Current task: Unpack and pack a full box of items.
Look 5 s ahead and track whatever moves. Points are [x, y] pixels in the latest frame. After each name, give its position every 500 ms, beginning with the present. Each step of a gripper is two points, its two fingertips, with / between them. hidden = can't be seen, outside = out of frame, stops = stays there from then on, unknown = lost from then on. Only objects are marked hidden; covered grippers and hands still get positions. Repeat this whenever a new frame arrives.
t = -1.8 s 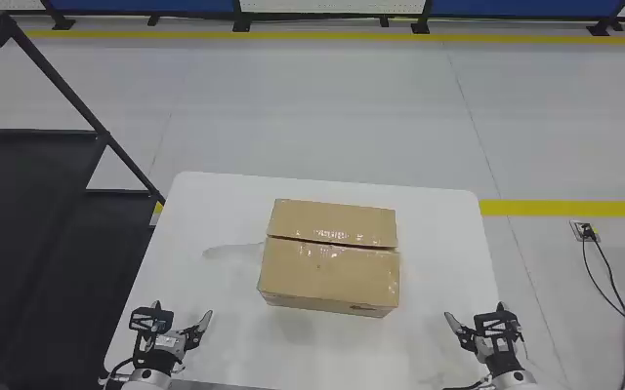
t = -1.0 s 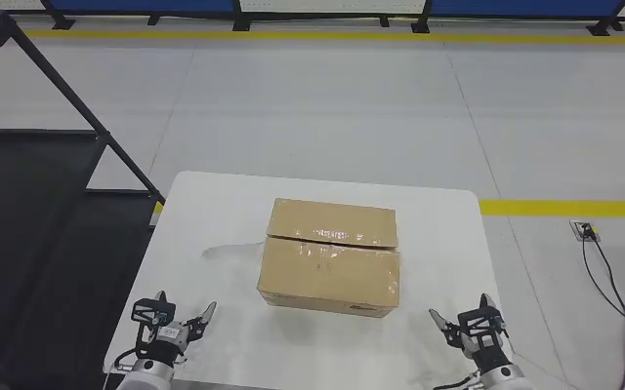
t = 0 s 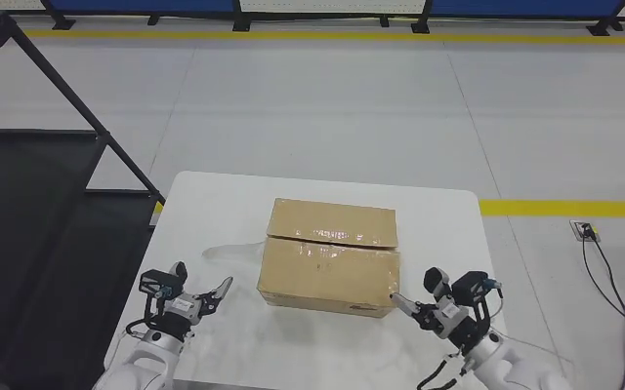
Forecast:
robot's left gripper: [178, 264]/[234, 280] [188, 253]/[239, 267] [192, 252]/[241, 266] [207, 249]/[257, 273] [230, 275]/[267, 321] [232, 278]/[268, 325] [236, 279]/[272, 327] [237, 281]/[274, 329] [238, 284]/[275, 333] stops
robot's right gripper: [389, 299]/[430, 272] [387, 259]/[407, 249] [401, 275]/[396, 255] [395, 348]/[378, 296] [378, 384]/[368, 329] [393, 302]/[378, 286] [385, 260]/[373, 273] [379, 226]/[375, 244] [376, 188]/[380, 207] [367, 165]/[384, 182] [360, 171]/[381, 190]

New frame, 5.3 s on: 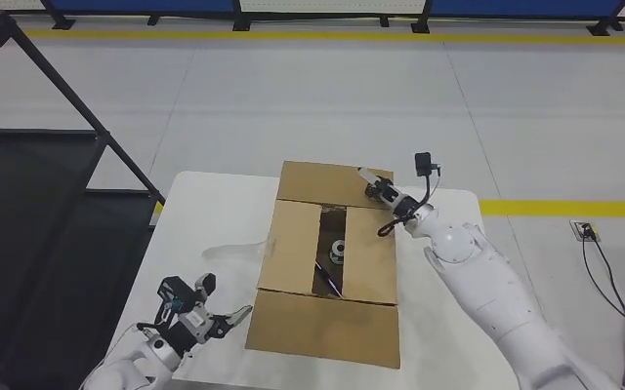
robot's left gripper: [209, 274]/[253, 310] [191, 259]/[239, 275] [218, 258]/[265, 279] [226, 262]/[272, 286] [211, 264]/[258, 285] [205, 266]/[255, 297] [214, 254]/[264, 282] [178, 260]/[227, 273] [165, 263]/[213, 272] [174, 267]/[221, 274] [164, 251]/[215, 263]
robot's right gripper: [360, 169]/[371, 184] [348, 196]/[352, 204] [309, 229]/[328, 235] [301, 232]/[316, 243] [304, 216]/[306, 231] [288, 207]/[285, 218] [266, 213]/[263, 218] [261, 213]/[258, 219] [256, 216]/[256, 220] [275, 239]/[266, 220] [328, 253]/[311, 225]

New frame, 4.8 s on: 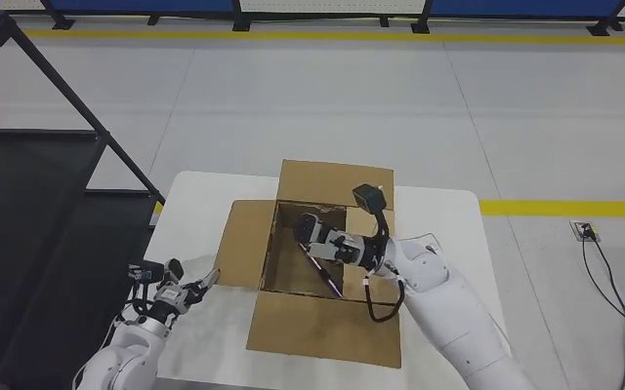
robot's left gripper: [174, 262]/[221, 271] [159, 229]/[216, 248] [264, 226]/[307, 257] [273, 230]/[315, 260] [319, 251]/[355, 263] [346, 260]/[374, 259] [359, 243]/[387, 250] [390, 238]/[423, 258] [411, 254]/[449, 278] [415, 259]/[454, 280] [407, 217]/[441, 237]
robot's right gripper: [311, 250]/[295, 223] [345, 263]/[329, 232] [399, 267]/[384, 236] [401, 265]/[386, 236] [426, 275]/[413, 240] [461, 285]/[444, 250] [469, 283]/[450, 249] [509, 281]/[484, 249] [542, 293]/[518, 265] [545, 291]/[524, 268] [526, 276]/[513, 250]

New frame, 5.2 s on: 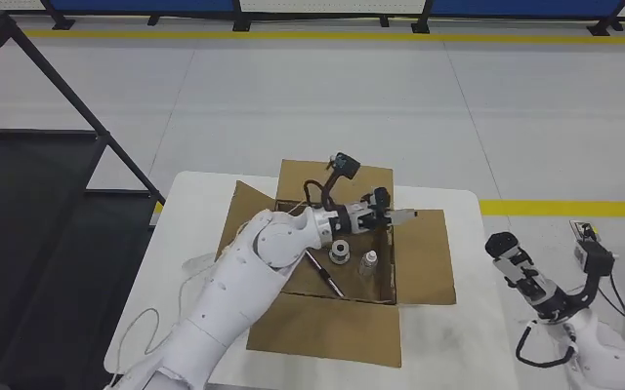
solder wire spool: [339, 253] [339, 253] [339, 253] [339, 253] [339, 253] [337, 250] [334, 247] [332, 244] [376, 246] [419, 248] [452, 250]
robot's left gripper: [385, 195]/[417, 215] [277, 193]/[301, 215] [266, 200]/[289, 220] [221, 203]/[216, 202] [211, 215]/[199, 216] [211, 215]/[198, 216] [210, 215]/[196, 216] [222, 215]/[210, 216] [232, 216]/[222, 217] stops
robot's right gripper: [499, 261]/[495, 235] [424, 237]/[432, 211] [410, 239]/[422, 211] [322, 270]/[357, 221] [313, 267]/[347, 227] [319, 265]/[353, 231] [326, 250]/[336, 241] [326, 244]/[336, 233] [407, 226]/[424, 220] [428, 246]/[444, 243] [447, 244]/[463, 244]

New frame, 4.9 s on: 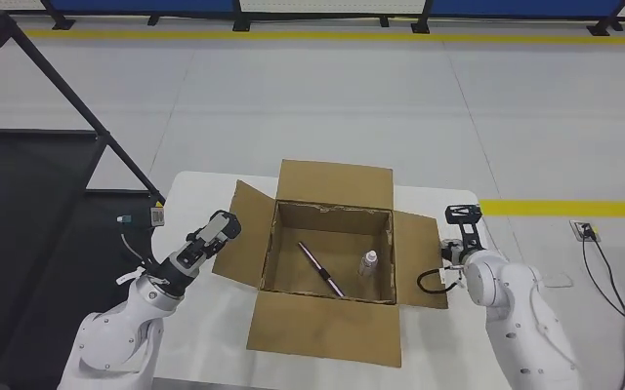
solder wire spool: [450, 249] [460, 254] [462, 258] [462, 258] [462, 258] [462, 258] [462, 258] [462, 258] hidden hidden hidden
small clear bottle with white cap: [368, 263] [368, 263] [368, 263] [368, 263] [368, 263] hidden hidden [369, 263] [368, 252] [420, 250] [448, 264]
robot's right gripper: [444, 244]/[459, 243] [454, 248]/[470, 248] [450, 251]/[475, 253] [451, 231]/[504, 237] [367, 249]/[418, 210] [342, 277]/[372, 228] [349, 282]/[377, 236] [357, 273]/[370, 251] [358, 248]/[367, 237] [424, 239]/[439, 232] [440, 279]/[454, 274]

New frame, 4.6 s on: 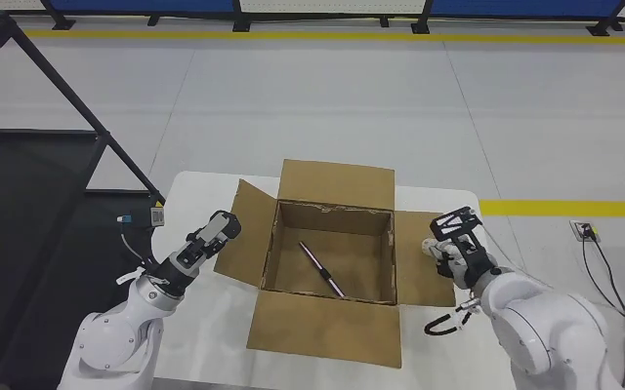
small clear bottle with white cap: [433, 251] [452, 267] [472, 284] stops
robot's left gripper: [232, 216]/[222, 217] [232, 216]/[222, 217] [232, 216]/[222, 217] [232, 216]/[222, 217] [232, 216]/[222, 217] [202, 217]/[184, 217] [177, 223]/[151, 224] [178, 225]/[151, 227] [175, 225]/[147, 226] [175, 225]/[148, 225] [181, 222]/[155, 222]
robot's right gripper: [432, 247]/[448, 241] [448, 279]/[463, 275] [465, 281]/[480, 279] [457, 280]/[487, 277] [443, 245]/[514, 233] [330, 256]/[377, 213] [302, 274]/[337, 233] [310, 281]/[343, 248] [315, 276]/[330, 261] [320, 275]/[328, 269] [312, 255]/[313, 254]

